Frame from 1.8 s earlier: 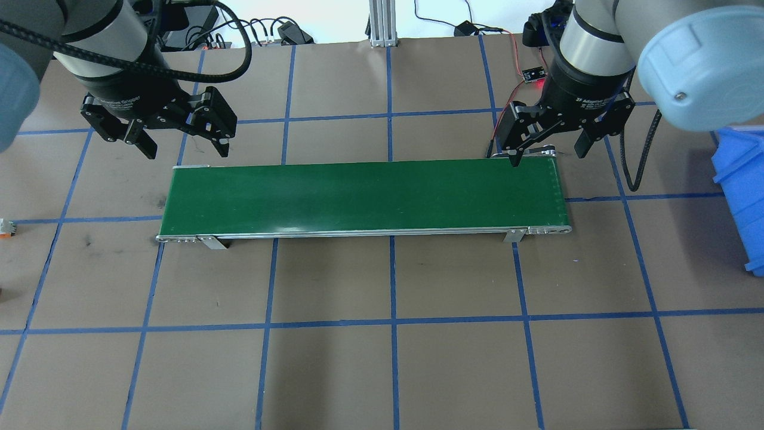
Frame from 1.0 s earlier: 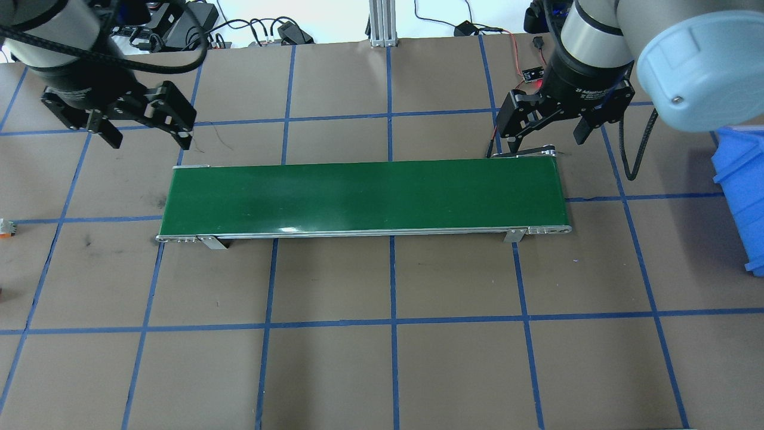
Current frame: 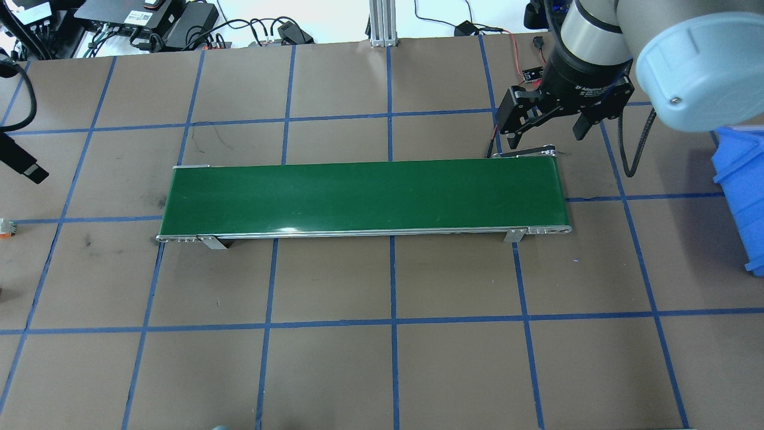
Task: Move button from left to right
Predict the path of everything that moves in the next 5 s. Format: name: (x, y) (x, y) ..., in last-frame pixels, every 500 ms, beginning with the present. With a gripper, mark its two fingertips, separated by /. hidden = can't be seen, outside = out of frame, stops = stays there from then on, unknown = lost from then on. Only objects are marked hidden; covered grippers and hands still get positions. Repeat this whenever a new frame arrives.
robot's left gripper: (3, 155)/(37, 179) outside outside (4, 183)/outside outside outside outside outside outside outside outside

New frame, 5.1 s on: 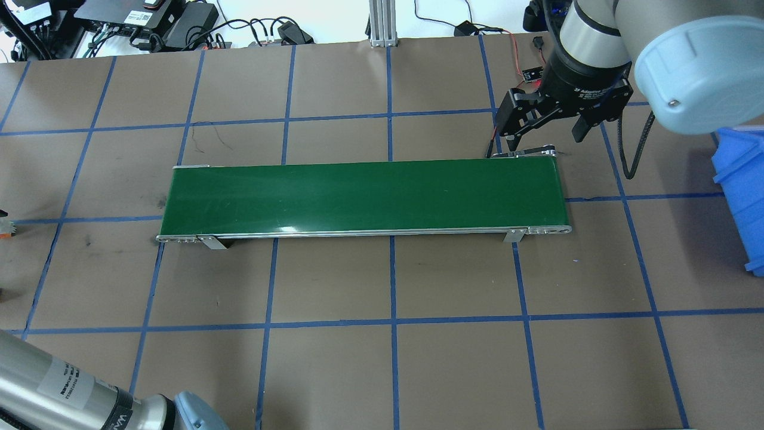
green push button with white and orange body: (4, 228) (1, 215) (3, 170) (66, 170) (132, 187) (182, 186) (202, 194) (214, 205) (217, 209) (221, 208) (209, 186)
robot's left gripper: outside outside outside (66, 163)/(66, 163) (135, 187)/(135, 187) (186, 183)/(186, 183) (204, 193)/(204, 193) (219, 202)/(219, 202) (222, 209)/(222, 209) (225, 206)/(225, 206) (213, 185)/(213, 185)

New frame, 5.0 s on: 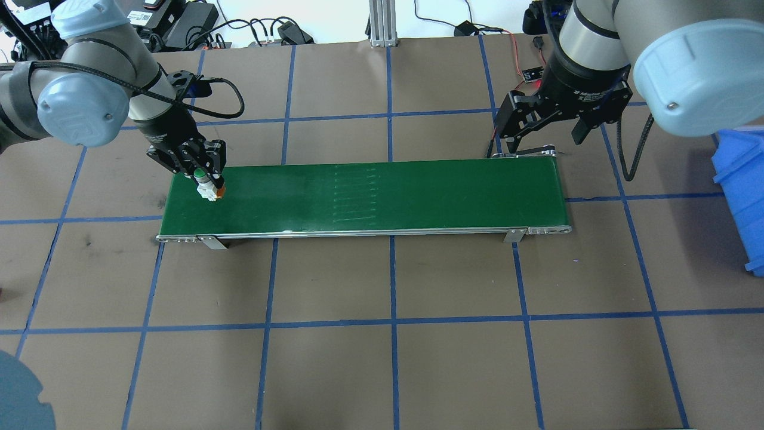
green push button with white and orange body: (209, 186) (214, 179) (218, 180) (223, 181) (239, 181) (259, 181) (286, 180) (316, 180) (345, 180) (371, 179) (399, 178)
robot's left gripper: (213, 185)/(213, 185) (218, 177)/(218, 177) (222, 178)/(222, 178) (208, 177)/(234, 177) (205, 173)/(245, 174) (219, 171)/(260, 171) (233, 158)/(276, 158) (236, 138)/(283, 136) (217, 117)/(272, 116) (205, 110)/(263, 110) (200, 108)/(259, 108)
robot's right gripper: (512, 149)/(574, 141) (512, 149)/(574, 141) (512, 149)/(574, 141) (511, 149)/(574, 141) (512, 149)/(574, 141) (512, 149)/(574, 141) (511, 149)/(574, 141) (511, 149)/(573, 141) (505, 150)/(565, 143) (494, 152)/(548, 145) (484, 162)/(532, 156)

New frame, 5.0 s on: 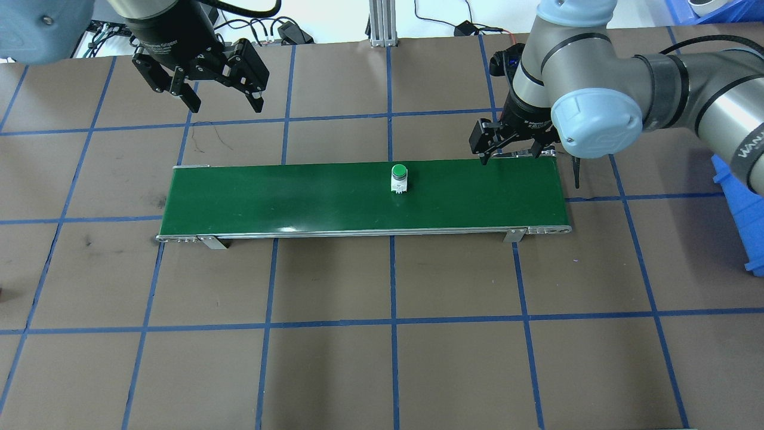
green push button with white and orange body: (399, 178) (427, 178) (454, 178) (480, 177) (501, 173) (545, 150) (626, 134) hidden hidden hidden hidden
robot's left gripper: (200, 108)/(259, 108) (200, 111)/(259, 111) (204, 115)/(261, 115) (200, 112)/(258, 113) (188, 124)/(248, 126) (187, 128)/(246, 130) stops
robot's right gripper: (484, 162)/(533, 156) (481, 163)/(529, 158) (463, 149)/(510, 154) (468, 166)/(501, 169) (493, 182)/(493, 182) (520, 158)/(520, 158) (630, 131)/(630, 131) outside outside outside outside

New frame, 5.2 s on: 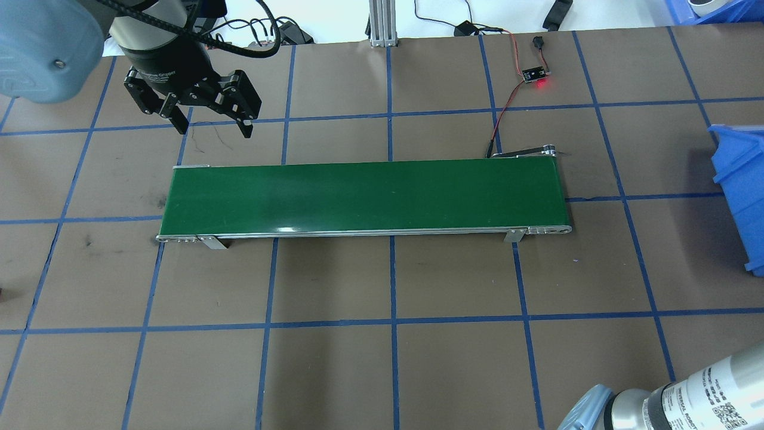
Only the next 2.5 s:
robot's right gripper: outside outside outside (668, 120)/(712, 85) (538, 133)/(599, 115) (510, 139)/(577, 130)

